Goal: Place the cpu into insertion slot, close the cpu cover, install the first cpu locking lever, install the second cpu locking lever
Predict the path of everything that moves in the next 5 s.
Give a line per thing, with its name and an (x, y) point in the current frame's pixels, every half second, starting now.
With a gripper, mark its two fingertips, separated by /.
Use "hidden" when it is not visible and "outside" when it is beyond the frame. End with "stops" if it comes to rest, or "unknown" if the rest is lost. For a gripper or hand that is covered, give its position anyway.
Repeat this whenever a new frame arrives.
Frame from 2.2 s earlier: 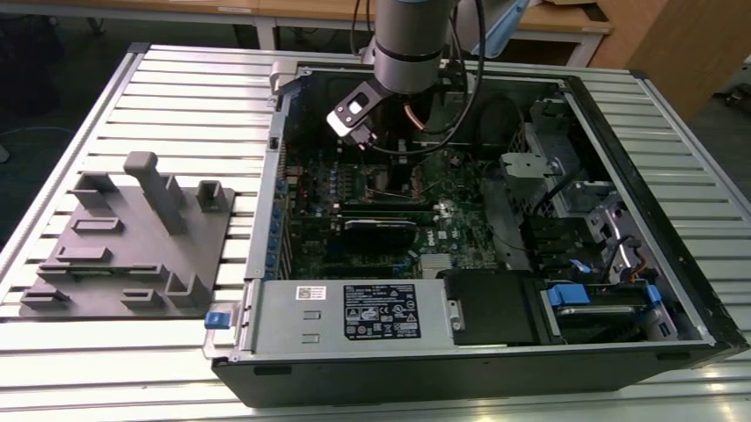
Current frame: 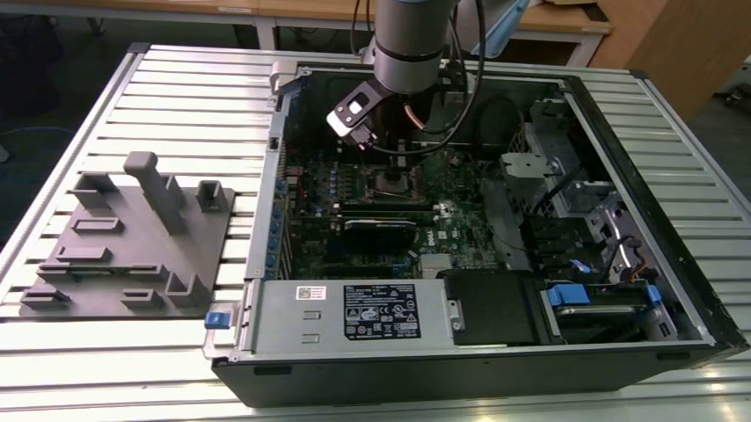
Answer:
gripper: (392, 187)/(392, 187) (393, 186)/(393, 186) (393, 184)/(393, 184) (393, 182)/(393, 182) (393, 181)/(393, 181) (394, 180)/(394, 179) (394, 178)/(394, 178) (394, 177)/(394, 177) stops

